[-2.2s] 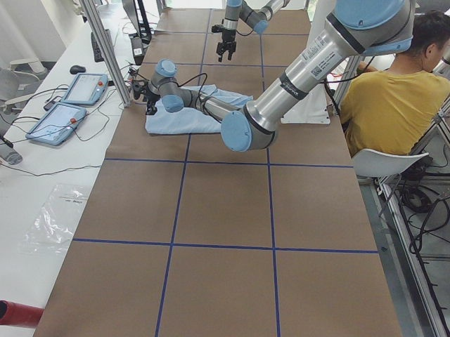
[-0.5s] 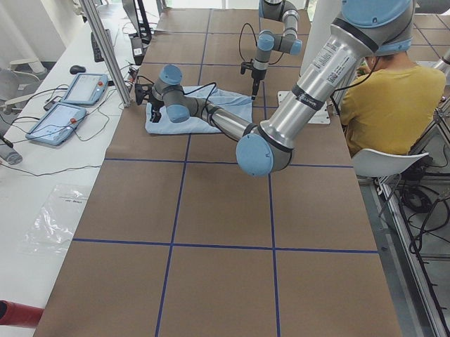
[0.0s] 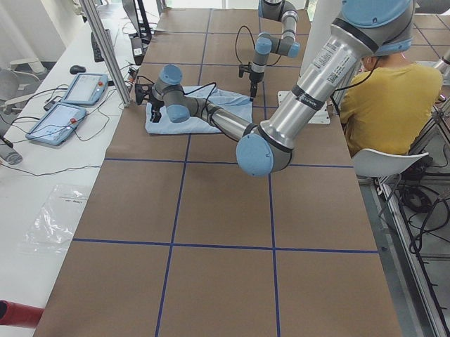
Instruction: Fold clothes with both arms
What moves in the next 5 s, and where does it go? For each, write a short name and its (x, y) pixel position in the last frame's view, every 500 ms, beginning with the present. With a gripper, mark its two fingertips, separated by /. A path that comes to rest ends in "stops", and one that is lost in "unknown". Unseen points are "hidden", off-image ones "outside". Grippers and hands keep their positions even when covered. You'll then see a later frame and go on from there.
robot's left gripper: (152, 120)/(150, 103) (152, 120)/(150, 103) (153, 116)/(151, 98) stops
robot's right gripper: (252, 101)/(252, 92) (244, 99)/(244, 89) (238, 93)/(237, 83) (243, 80)/(243, 72) (241, 86)/(241, 78) (230, 95)/(230, 86) (222, 94)/(222, 84) (223, 80)/(223, 71) (225, 80)/(228, 72) (233, 89)/(241, 84) (239, 93)/(250, 90)

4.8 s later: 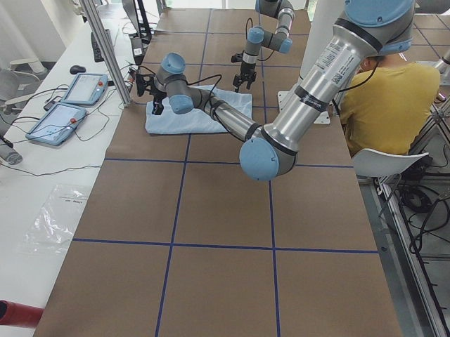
robot's left gripper: (154, 113)/(152, 95) (154, 113)/(152, 95) (154, 113)/(152, 95) (154, 112)/(152, 95) (154, 112)/(152, 94) (154, 111)/(153, 93) (159, 112)/(156, 94) (195, 116)/(191, 99) (229, 120)/(223, 106) (243, 126)/(236, 113) (248, 130)/(241, 117)
robot's right gripper: (237, 92)/(248, 89) (239, 94)/(250, 91) (239, 96)/(250, 93) (239, 97)/(250, 94) (240, 98)/(248, 96) (244, 97)/(244, 97) (242, 96)/(242, 96) stops

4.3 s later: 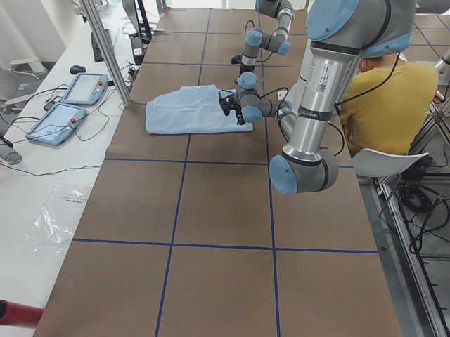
light blue shirt: (199, 112) (199, 111) (199, 111) (198, 111) (195, 110) (191, 110) (187, 110) (183, 110) (180, 110) stops
robot's left gripper: (238, 124)/(231, 110) (246, 128)/(239, 115) (250, 131)/(243, 119) (250, 131)/(245, 122) (247, 127)/(247, 126) (239, 115)/(238, 115) (209, 104)/(209, 104) (186, 111)/(186, 111) (169, 118)/(169, 118) (163, 121)/(163, 120) (160, 123)/(159, 122)
robot's right gripper: (242, 94)/(242, 94) (242, 94)/(242, 94) (243, 94)/(243, 94) (243, 94)/(243, 94) (243, 94)/(243, 94) (240, 90)/(240, 90) (220, 81)/(220, 81) (194, 85)/(195, 84) (182, 89)/(182, 89) (177, 91)/(178, 91) (174, 91)/(174, 91)

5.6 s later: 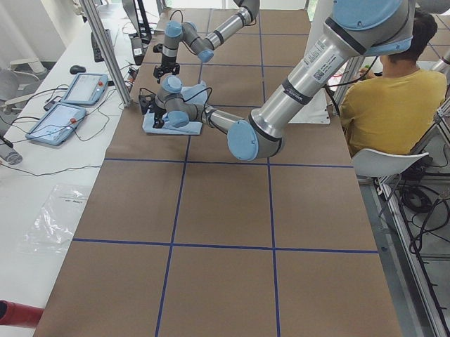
robot's left gripper: (155, 127)/(152, 113) (152, 128)/(151, 113) (153, 144)/(158, 127) (141, 182)/(154, 163) (139, 212)/(155, 192) (147, 216)/(163, 196) (148, 214)/(164, 194) (149, 212)/(165, 193) stops
robot's right gripper: (160, 83)/(173, 81) (163, 71)/(175, 68) (182, 48)/(190, 43) (201, 25)/(205, 20) (214, 11)/(216, 6) (220, 10)/(220, 5) (221, 10)/(221, 4) (221, 11)/(221, 5) stops

